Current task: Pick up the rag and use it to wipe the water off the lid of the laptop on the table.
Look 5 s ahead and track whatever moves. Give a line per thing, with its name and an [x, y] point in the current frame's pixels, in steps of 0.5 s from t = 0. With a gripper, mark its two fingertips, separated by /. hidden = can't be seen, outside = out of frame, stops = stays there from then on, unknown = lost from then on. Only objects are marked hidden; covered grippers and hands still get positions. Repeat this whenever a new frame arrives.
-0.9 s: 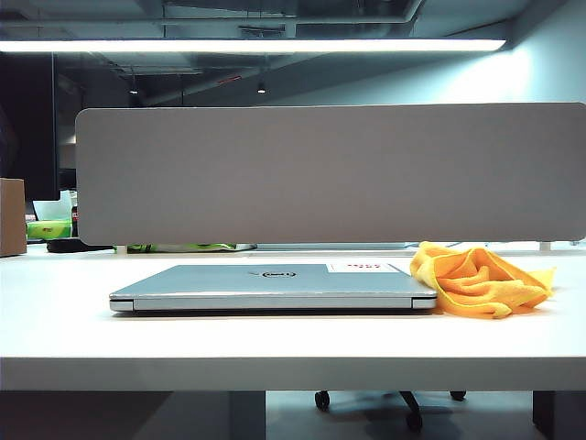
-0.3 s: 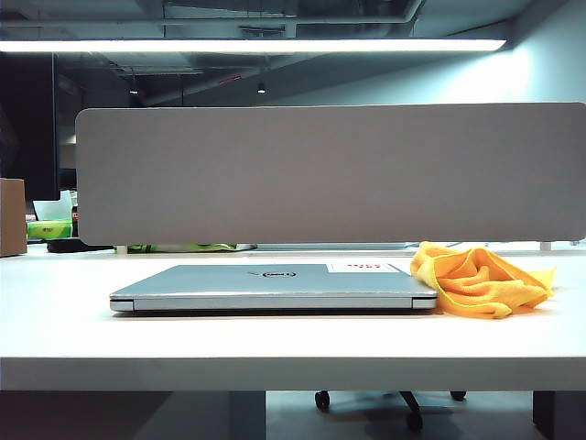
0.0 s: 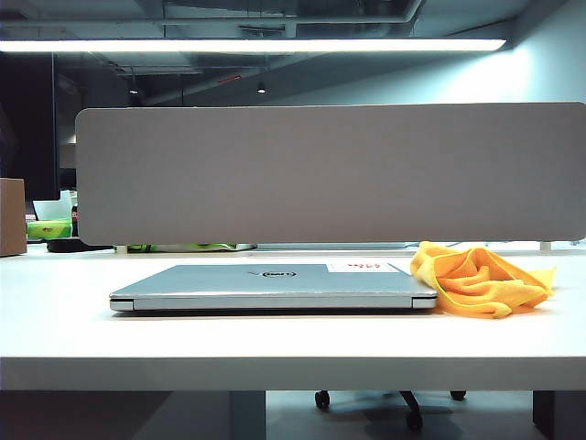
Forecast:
yellow rag: [478, 281] [478, 281] [478, 281] [478, 281] [480, 283] [452, 237] [302, 185] [250, 242] [362, 253] [431, 269] [469, 277]
robot's right gripper: outside outside [526, 84]/outside [450, 229]/[509, 241] [451, 276]/[512, 282] [460, 249]/[461, 249] [297, 133]/[299, 133] [237, 267]/[238, 267] [372, 240]/[374, 240] [446, 197]/[448, 197] [481, 152]/[499, 149]

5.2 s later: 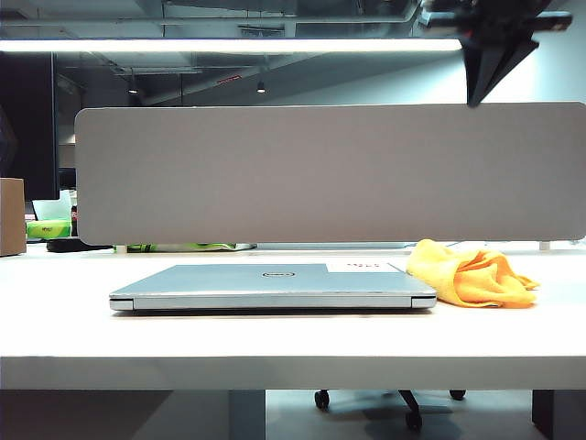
robot's right gripper: [473, 106]/[474, 106] [519, 61]/[519, 61] [568, 18]/[569, 18] outside [584, 106]/[584, 106] [566, 208]/[567, 208] outside outside outside stops

